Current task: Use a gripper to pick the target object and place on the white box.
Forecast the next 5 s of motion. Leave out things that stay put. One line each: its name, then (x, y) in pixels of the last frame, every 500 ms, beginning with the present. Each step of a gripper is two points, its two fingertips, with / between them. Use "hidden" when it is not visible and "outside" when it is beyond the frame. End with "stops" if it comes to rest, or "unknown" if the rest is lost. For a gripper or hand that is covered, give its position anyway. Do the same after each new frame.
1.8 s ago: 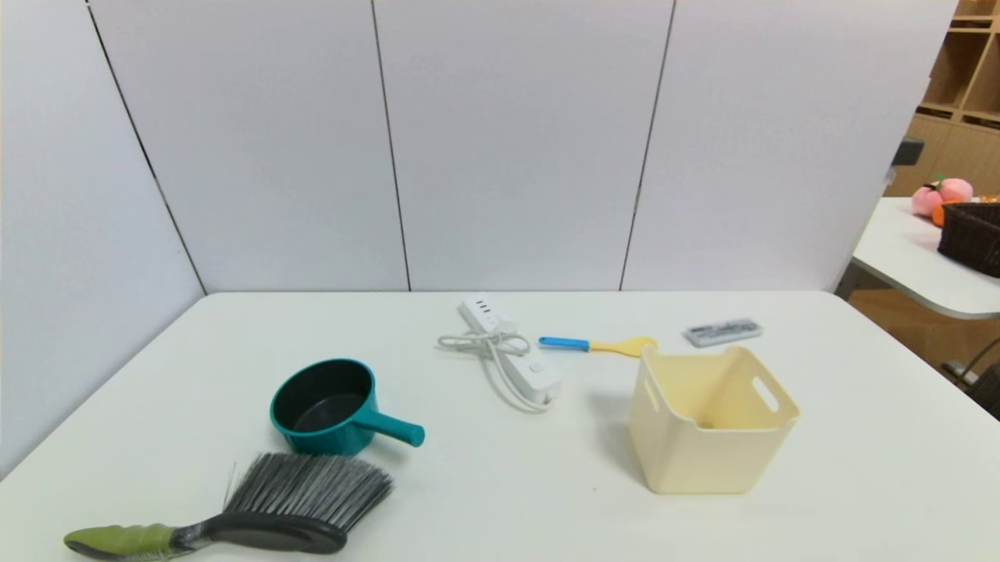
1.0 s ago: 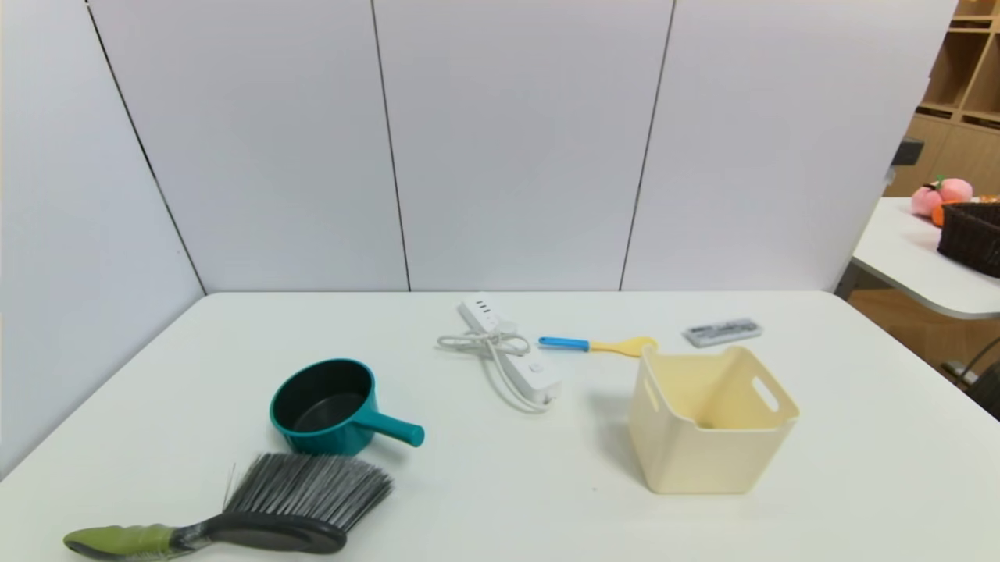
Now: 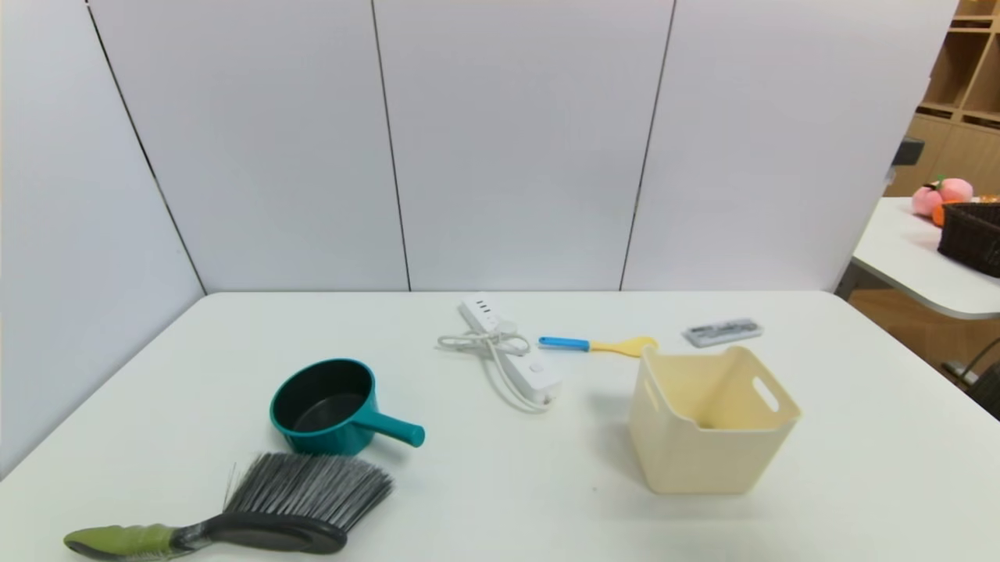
robot's right gripper: outside outside (527, 140)/(581, 111) (498, 279)/(544, 237) (457, 296)/(504, 250) (473, 331)/(516, 285) (488, 343)/(530, 298) (479, 344)/(523, 303) (481, 354)/(525, 315) (490, 358)/(533, 321) (480, 357)/(523, 323)

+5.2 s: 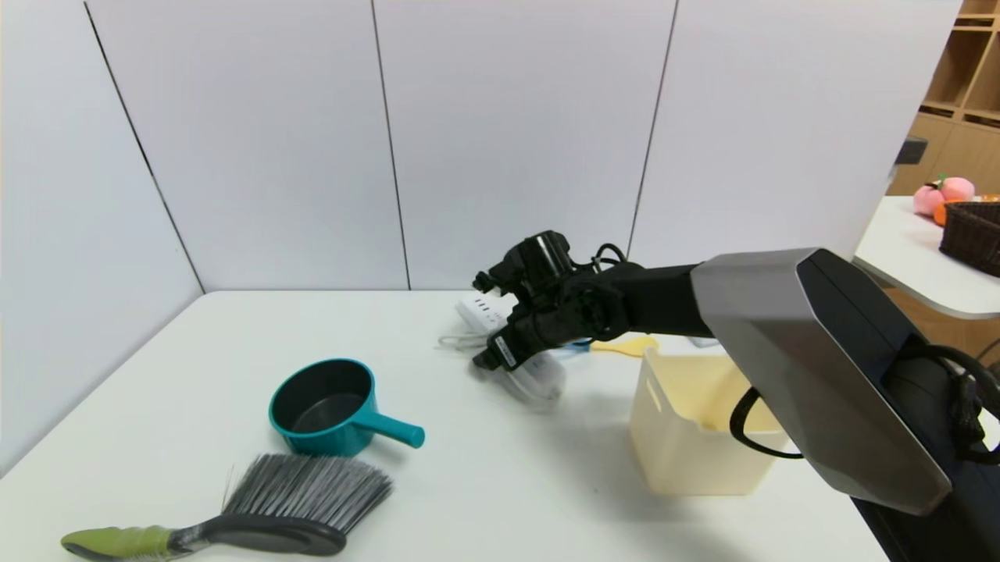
white power strip with cord: (509, 347) (511, 340) (506, 337) (491, 323) (482, 304) (482, 269) (503, 203) (566, 128) (636, 101) (727, 121) (784, 126)
robot's right gripper: (480, 359)/(523, 325) (487, 354)/(529, 321) (497, 347)/(517, 330) (477, 335)/(498, 319) (472, 313)/(494, 296) (472, 280)/(495, 264) (490, 220)/(515, 201) (548, 140)/(580, 120) (613, 110)/(651, 89) (691, 118)/(737, 103) (812, 179)/(858, 175)

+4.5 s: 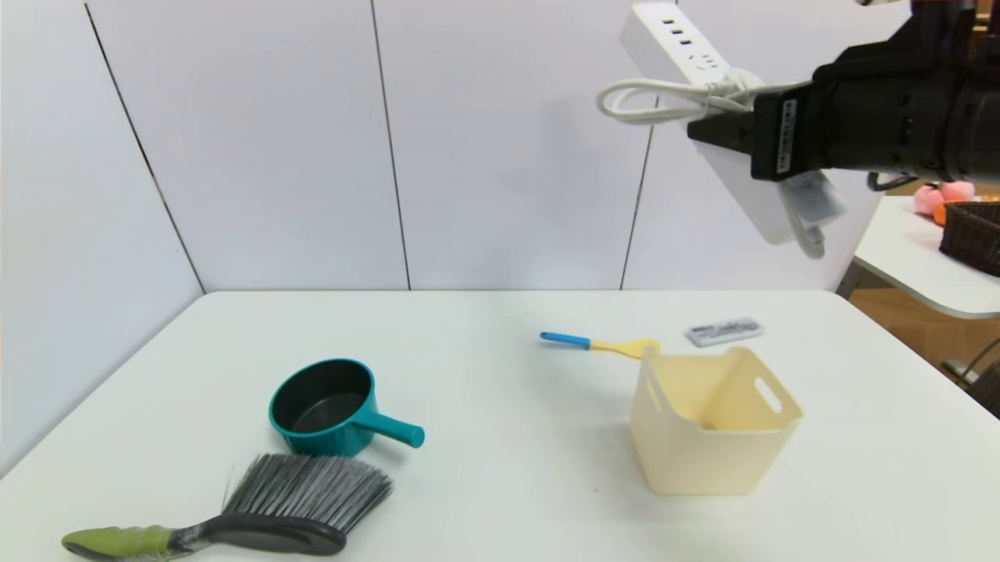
white power strip with cord: (733, 122) (788, 126) (842, 131) (840, 192) (800, 291) (786, 357) (784, 351) (772, 342) (745, 351) (729, 362) (727, 372)
robot's right gripper: (697, 123)/(743, 108) (820, 175)/(866, 172) (864, 136)/(906, 135) (779, 180)/(820, 176) (737, 294)/(775, 283) (758, 358)/(795, 343) (755, 353)/(792, 338) (736, 336)/(777, 323) (706, 340)/(753, 332) (692, 350)/(739, 345) (689, 360)/(735, 356)

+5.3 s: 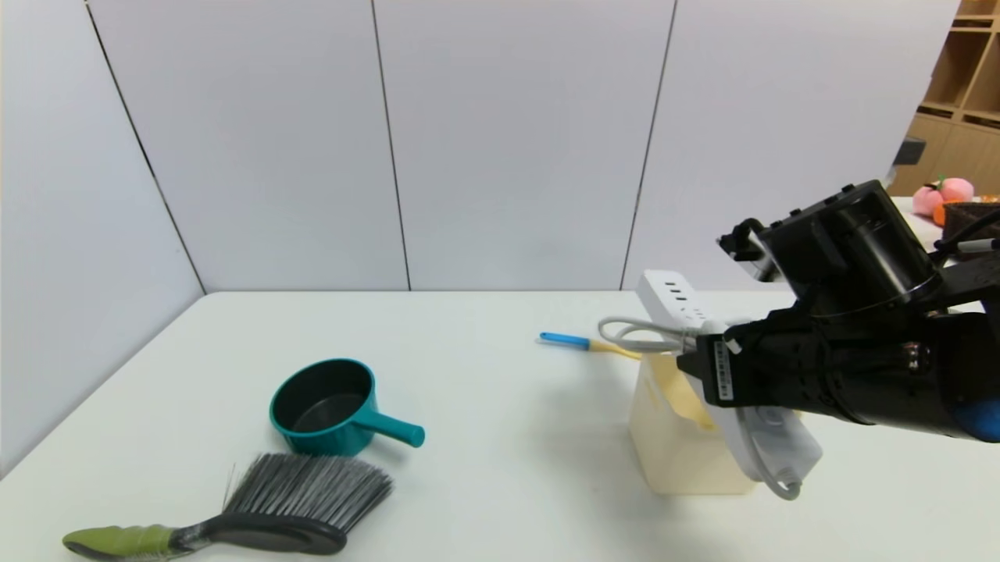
robot's right gripper: (690, 361)/(737, 358) (691, 363)/(738, 361) (690, 363)/(750, 360) (680, 361)/(764, 358) (713, 298)/(810, 284) (845, 209)/(953, 184) outside outside stops

